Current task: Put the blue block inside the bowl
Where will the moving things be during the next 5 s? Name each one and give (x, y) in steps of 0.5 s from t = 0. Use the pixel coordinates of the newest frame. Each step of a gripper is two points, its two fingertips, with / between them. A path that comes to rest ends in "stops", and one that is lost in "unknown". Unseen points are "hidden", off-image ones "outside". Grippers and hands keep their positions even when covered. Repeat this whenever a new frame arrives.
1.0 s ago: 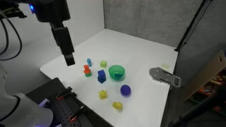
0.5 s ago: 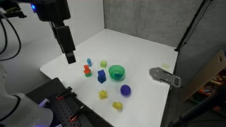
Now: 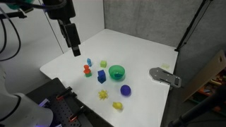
blue block: (101, 74) (101, 74) (101, 74) (101, 74) (101, 74) (101, 74) (101, 74) (101, 74) (101, 74) (104, 69) (109, 68)
gripper: (77, 56)/(71, 48) (86, 54)/(80, 47) (93, 58)/(87, 52) (99, 65)/(93, 58) (99, 69)/(93, 62) (100, 71)/(94, 64) (101, 74)/(96, 68) (103, 74)/(98, 69) (104, 77)/(100, 73) (104, 73)/(101, 70) (111, 67)/(109, 64)

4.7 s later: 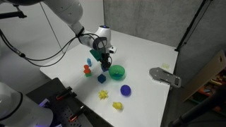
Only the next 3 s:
blue block: (105, 68) (111, 68) (115, 70) (115, 72) stops
gripper: (106, 70)/(104, 67) (114, 68)/(112, 65) (117, 71)/(113, 66) (115, 68)/(111, 63) (112, 63)/(106, 57) (107, 58)/(99, 52) (100, 45)/(92, 39)

